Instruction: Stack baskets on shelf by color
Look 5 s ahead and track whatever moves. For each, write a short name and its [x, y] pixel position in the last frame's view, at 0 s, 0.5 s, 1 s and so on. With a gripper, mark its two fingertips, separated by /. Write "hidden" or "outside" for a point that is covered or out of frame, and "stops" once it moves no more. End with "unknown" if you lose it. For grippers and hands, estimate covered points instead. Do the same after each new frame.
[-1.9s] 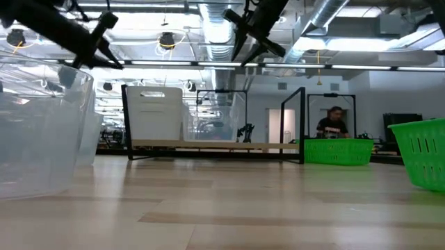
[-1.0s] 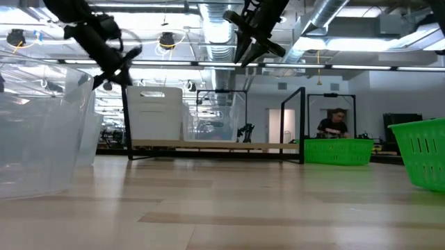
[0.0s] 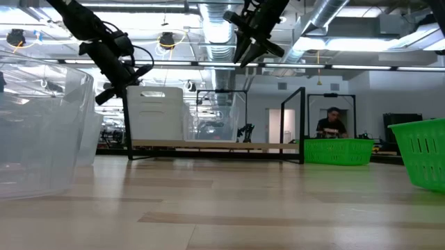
frosted clear plastic basket: [50, 133] [50, 133] [50, 133] [50, 133] [54, 133] [75, 132] [90, 132] [84, 134] [85, 134] [154, 113] [196, 135]
clear plastic basket with handle slots: [28, 126] [28, 126] [28, 126] [28, 126] [28, 126] [30, 126] [32, 125] [32, 125] [32, 125] [22, 117] [22, 117]
robot's left gripper: [143, 106]/[143, 106] [143, 106]/[143, 106] [119, 89]/[119, 88] [105, 53]/[105, 53] [97, 51]/[97, 51] [97, 51]/[97, 51] [97, 52]/[97, 52] [96, 52]/[96, 52] [94, 53]/[94, 53] [97, 51]/[97, 51] [98, 51]/[98, 51]
robot's right gripper: [233, 63]/[240, 67] [233, 63]/[240, 67] [200, 44]/[207, 52] [128, 64]/[135, 72] [92, 91]/[110, 101] [108, 115]/[123, 120] [170, 124]/[179, 126] [129, 77]/[140, 82] [142, 129]/[153, 131] [211, 99]/[211, 99] [242, 72]/[251, 74]

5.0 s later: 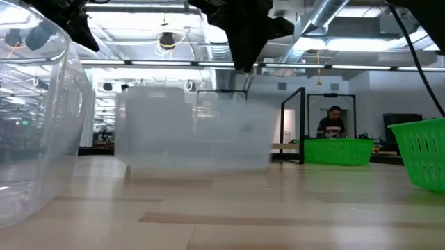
frosted clear plastic basket: [196, 135] [207, 136] [209, 137] [187, 136] [201, 52] [217, 30] [222, 48] [217, 71] [215, 87] [214, 97] [214, 103]
robot's right gripper: [242, 72]/[251, 74] [210, 65]/[207, 71] [198, 119]/[188, 120] [206, 153]/[205, 153] [236, 73]/[236, 73] [232, 50]/[232, 50] [241, 70]/[241, 71] [233, 91]/[233, 91] [234, 99]/[234, 99] [235, 106]/[236, 106] [233, 105]/[237, 107]

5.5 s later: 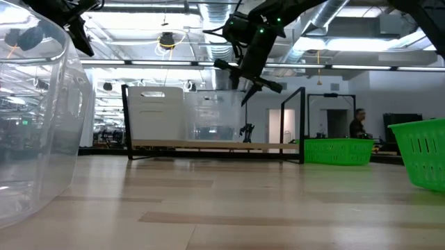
robot's left gripper: [92, 56]/[92, 56] [93, 56]/[93, 56] [93, 55]/[93, 55] [79, 41]/[79, 41] [111, 23]/[111, 23] [48, 53]/[48, 52] outside outside outside outside outside
robot's right gripper: [229, 104]/[238, 108] [219, 88]/[233, 96] [207, 61]/[219, 72] [242, 34]/[252, 47] outside/[280, 9] outside/[290, 8] outside/[290, 10] [291, 1]/[295, 12] [295, 3]/[300, 14] stops

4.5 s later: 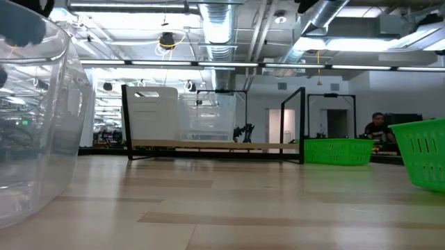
clear plastic basket with handle slots: [22, 117] [18, 124] [132, 104] [198, 103] [214, 126] [216, 138] [216, 138] [216, 138] [221, 72] [221, 17] [211, 60]
robot's left gripper: outside outside [145, 140]/[145, 140] [216, 82]/[215, 83] [221, 74]/[216, 75] [204, 34]/[207, 31] [154, 6]/outside [141, 26]/[148, 17] [124, 19]/[127, 15] [84, 61]/[84, 61] [79, 73]/[79, 73]
robot's right gripper: [294, 4]/[298, 14] [294, 5]/[298, 15] [292, 4]/[296, 14] [286, 3]/[291, 13] [283, 6]/[288, 16] [262, 26]/[270, 36] [240, 103]/[249, 109] [234, 156]/[244, 158] [242, 131]/[242, 131] [227, 49]/[227, 49] [222, 84]/[222, 84]

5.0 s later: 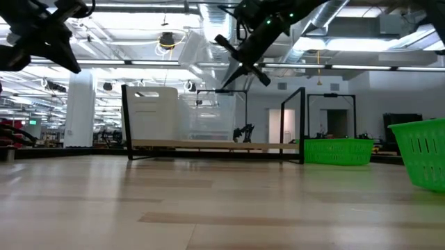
clear plastic basket with handle slots: [211, 60] [212, 82] [212, 90] [210, 92] [207, 90] [207, 92] [207, 93] [207, 78] [210, 81] [204, 93] [203, 95]
robot's right gripper: [222, 84]/[222, 84] [227, 102]/[227, 102] [228, 102]/[230, 104] [221, 98]/[230, 103] [216, 81]/[226, 89] [216, 81]/[226, 88] [226, 89]/[234, 94] [227, 92]/[228, 93] [229, 93]/[229, 93] [226, 90]/[231, 92] [221, 86]/[231, 91]

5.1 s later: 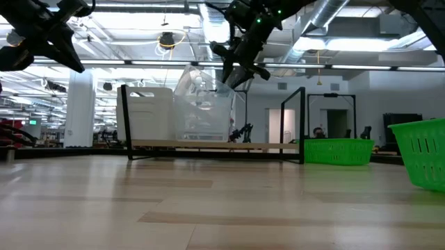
frosted clear plastic basket: [202, 116] [202, 116] [205, 117] [207, 117] [209, 118] stops
clear plastic basket with handle slots: [203, 95] [203, 95] [206, 94] [208, 94] [210, 94] [211, 94] [212, 93] [213, 92] [214, 90] [214, 100] [214, 109]
clear plastic basket: [202, 123] [202, 123] [205, 123] [207, 123] stops
white plastic basket stack: [147, 114] [147, 114] [147, 114] [147, 114] [147, 114] [147, 114] [139, 115] [132, 117] [124, 118] [118, 124] [112, 131]
robot's left gripper: [83, 72]/[83, 72] [83, 72]/[83, 72] [82, 72]/[83, 72] [83, 72]/[83, 72] [83, 72]/[83, 72] [84, 72]/[84, 72] [84, 72]/[84, 72] [84, 72]/[84, 72] [83, 72]/[84, 72] [83, 72]/[84, 72] [103, 56]/[104, 55]
robot's right gripper: [221, 85]/[230, 89] [224, 99]/[235, 102] [227, 108]/[235, 111] [229, 107]/[229, 107] [223, 70]/[227, 73] [201, 56]/[212, 65] [196, 63]/[208, 71] [205, 71]/[209, 73] [210, 71]/[210, 71] [210, 78]/[212, 79] [205, 64]/[216, 70]

